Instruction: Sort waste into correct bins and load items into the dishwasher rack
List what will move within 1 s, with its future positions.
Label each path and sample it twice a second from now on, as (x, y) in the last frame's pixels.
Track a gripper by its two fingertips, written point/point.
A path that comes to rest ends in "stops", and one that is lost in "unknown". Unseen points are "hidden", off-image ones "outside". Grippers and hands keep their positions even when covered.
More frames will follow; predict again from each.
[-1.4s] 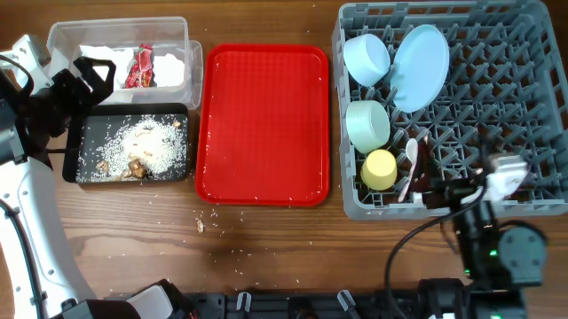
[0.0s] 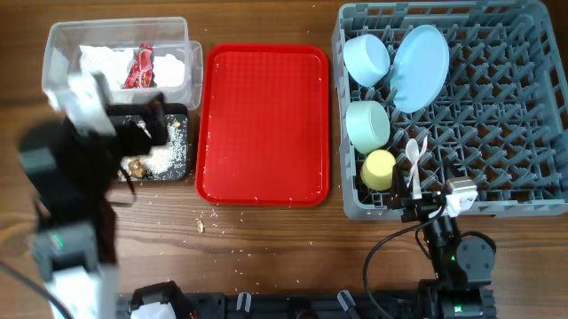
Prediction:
robot's left gripper: (108, 99)/(160, 94) (144, 163)/(192, 166) (141, 169)/(188, 169)

